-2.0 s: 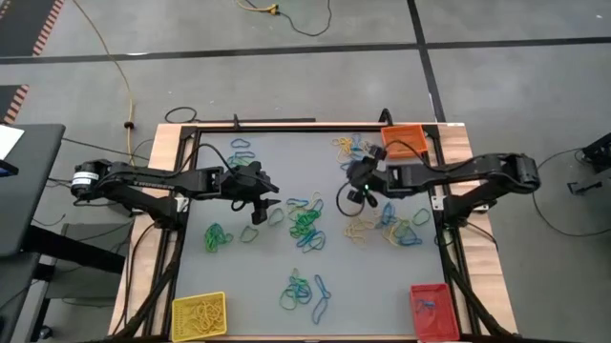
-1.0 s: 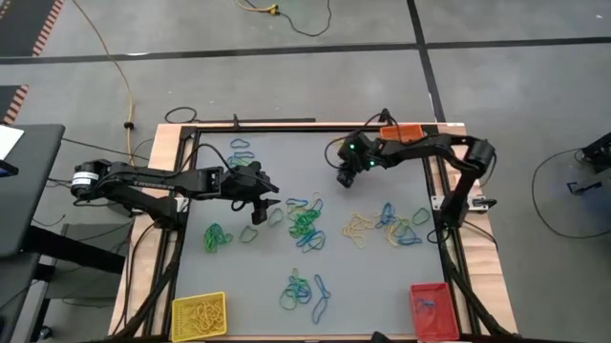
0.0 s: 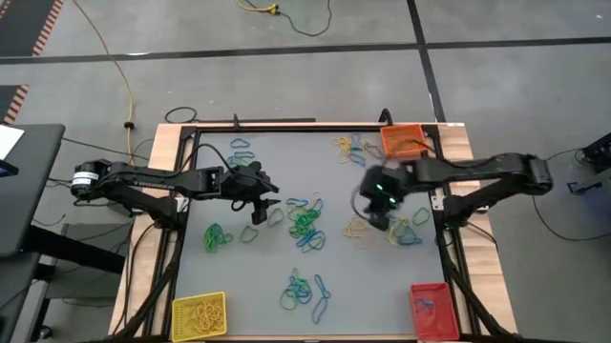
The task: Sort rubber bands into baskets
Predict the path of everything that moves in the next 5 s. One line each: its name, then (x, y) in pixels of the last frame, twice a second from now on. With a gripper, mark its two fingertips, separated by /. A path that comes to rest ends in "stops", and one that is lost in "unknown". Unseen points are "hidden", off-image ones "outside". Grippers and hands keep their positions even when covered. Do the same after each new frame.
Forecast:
robot's right gripper: (366, 214)/(366, 213) (401, 265)/(401, 265) (422, 290)/(422, 290) (426, 313)/(426, 313) (429, 314)/(434, 307) (408, 298)/(414, 286) (391, 240)/(399, 229) (382, 224)/(391, 215) (383, 224)/(391, 216) (384, 219)/(385, 219) (380, 215)/(384, 210)

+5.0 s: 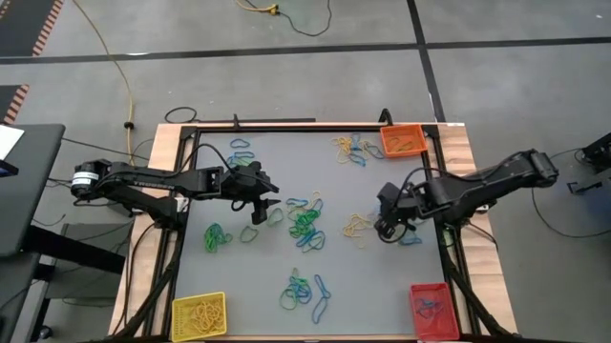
blue rubber band: (378, 212) (372, 219) hidden hidden hidden hidden (421, 289) (422, 308) stops
robot's right gripper: (380, 215)/(384, 210) (378, 220)/(384, 212) (373, 228)/(378, 220) (374, 227)/(378, 222) (374, 224)/(374, 224) (395, 255)/(395, 255) (428, 293)/(428, 293) (427, 316)/(428, 315) (422, 313)/(427, 306) (394, 268)/(398, 258) (377, 235)/(381, 225)

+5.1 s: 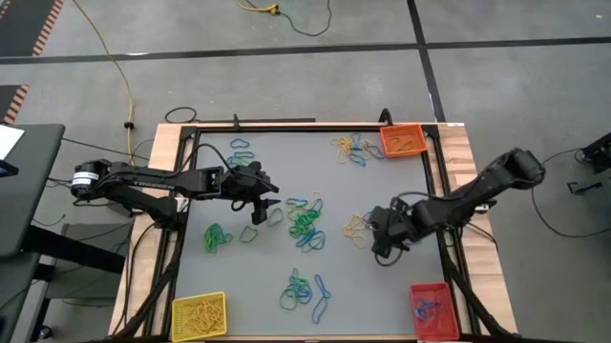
dark blue rubber band: (375, 224) hidden hidden hidden hidden hidden (369, 256) hidden hidden hidden (368, 273)
robot's right gripper: (374, 233)/(378, 224) (369, 231)/(372, 222) (370, 229)/(370, 228) (370, 231)/(370, 230) (370, 246)/(370, 246) (373, 253)/(373, 252) (369, 260)/(369, 253) (367, 264)/(367, 264) (358, 270)/(359, 257) (359, 268)/(359, 268) (363, 273)/(363, 273)

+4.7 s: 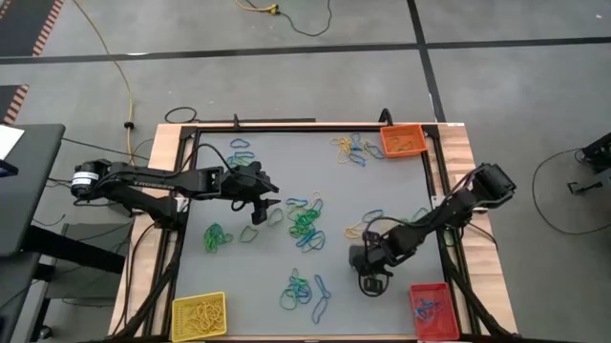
dark blue rubber band: hidden (368, 273) (407, 297) (417, 304) (423, 308) hidden (427, 315) stops
robot's right gripper: (361, 270)/(361, 270) (370, 277)/(370, 277) (412, 302)/(412, 302) (432, 312)/(432, 309) (431, 314)/(434, 306) (408, 299)/(410, 287) (382, 262)/(386, 251) (366, 228)/(371, 218) (364, 218)/(370, 210) (364, 211)/(367, 207) (360, 210)/(360, 210)

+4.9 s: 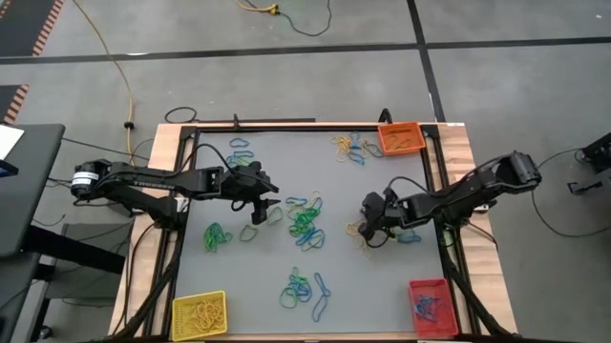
blue rubber band: hidden hidden hidden (373, 203) (373, 203) hidden hidden (376, 208) (385, 237) (400, 263) (414, 288)
robot's right gripper: (361, 210)/(361, 210) (358, 209)/(358, 209) (380, 203)/(383, 199) (380, 204)/(386, 198) (371, 207)/(377, 200) (366, 209)/(369, 204) (369, 203)/(369, 203) (369, 198)/(369, 198) (394, 259)/(394, 259) (422, 295)/(422, 295) (429, 309)/(429, 309)

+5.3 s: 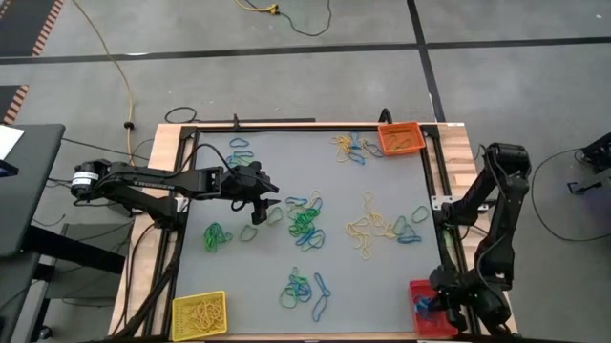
blue rubber band: (410, 239) (410, 239) (410, 239) (410, 239) hidden hidden hidden (403, 240) (398, 238) (392, 241) (392, 243)
robot's right gripper: (429, 310)/(428, 307) (427, 312)/(426, 305) (426, 312)/(423, 300) (402, 274)/(402, 263) (395, 250)/(400, 240) (399, 245)/(405, 237) (397, 242)/(401, 237) (399, 243)/(400, 243) (395, 240)/(395, 240) (389, 241)/(390, 240) (394, 243)/(394, 242)

